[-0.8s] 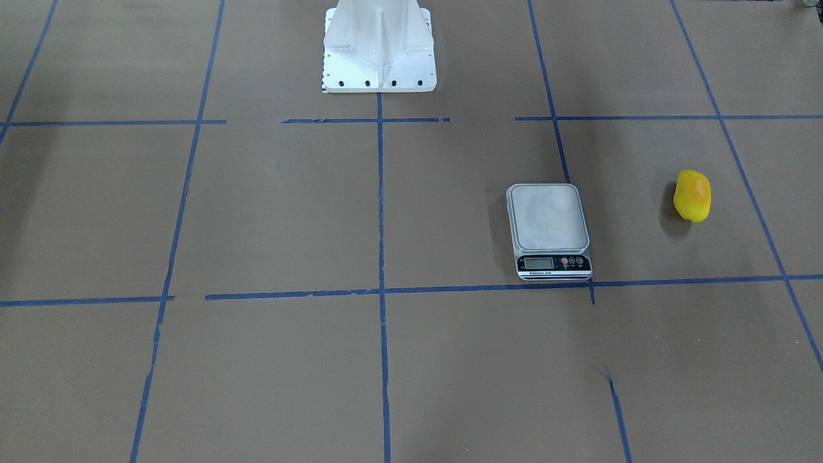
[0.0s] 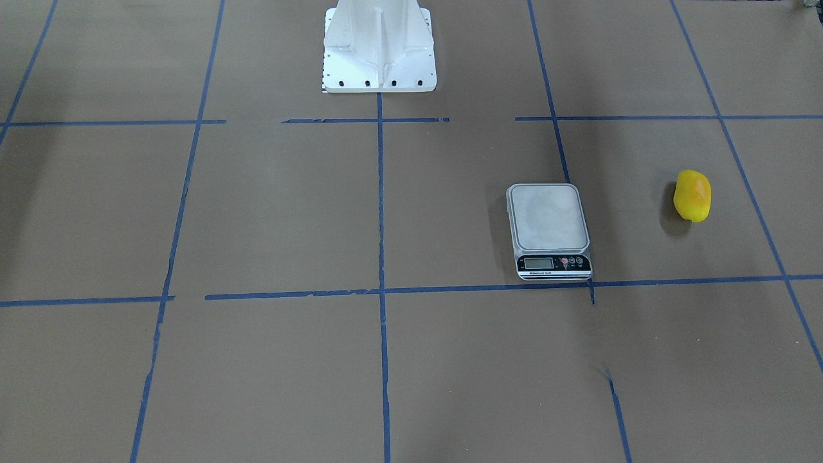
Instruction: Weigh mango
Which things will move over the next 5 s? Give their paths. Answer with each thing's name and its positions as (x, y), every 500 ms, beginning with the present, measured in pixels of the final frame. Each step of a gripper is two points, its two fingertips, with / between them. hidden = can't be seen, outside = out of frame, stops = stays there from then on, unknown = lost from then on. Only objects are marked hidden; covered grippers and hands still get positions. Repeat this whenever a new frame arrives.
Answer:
yellow mango: (692, 195) (692, 195) (691, 195) (689, 195) (688, 194) (675, 193) (661, 193) (646, 192) (617, 199) (585, 208) (554, 216)
robot's left gripper: outside outside/(817, 164) (788, 196)/(744, 187) (736, 208)/(696, 194) (727, 210)/(689, 197) (714, 206)/(677, 192) (702, 205)/(671, 193) (664, 203)/(640, 194) (588, 217)/(562, 210) (558, 215)/(532, 209) (565, 224)/(538, 219)

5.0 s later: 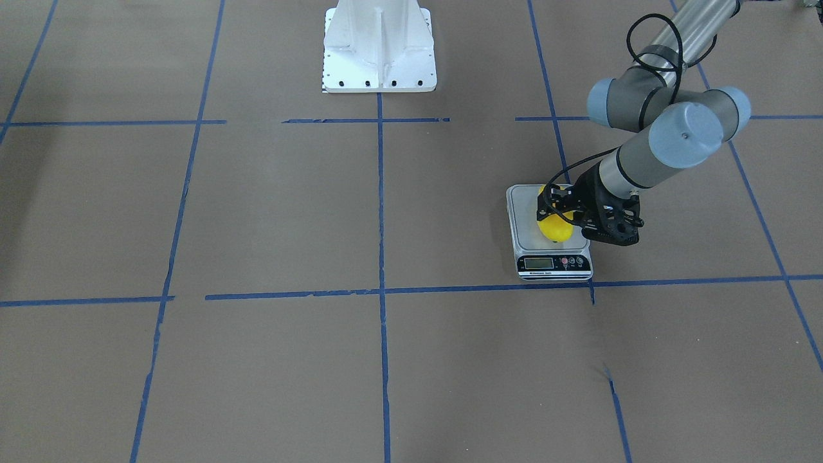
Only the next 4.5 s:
robot's left gripper: (564, 224)/(538, 218) (576, 227)/(539, 220) (641, 224)/(599, 217) (812, 210)/(763, 200) outside outside outside outside stops

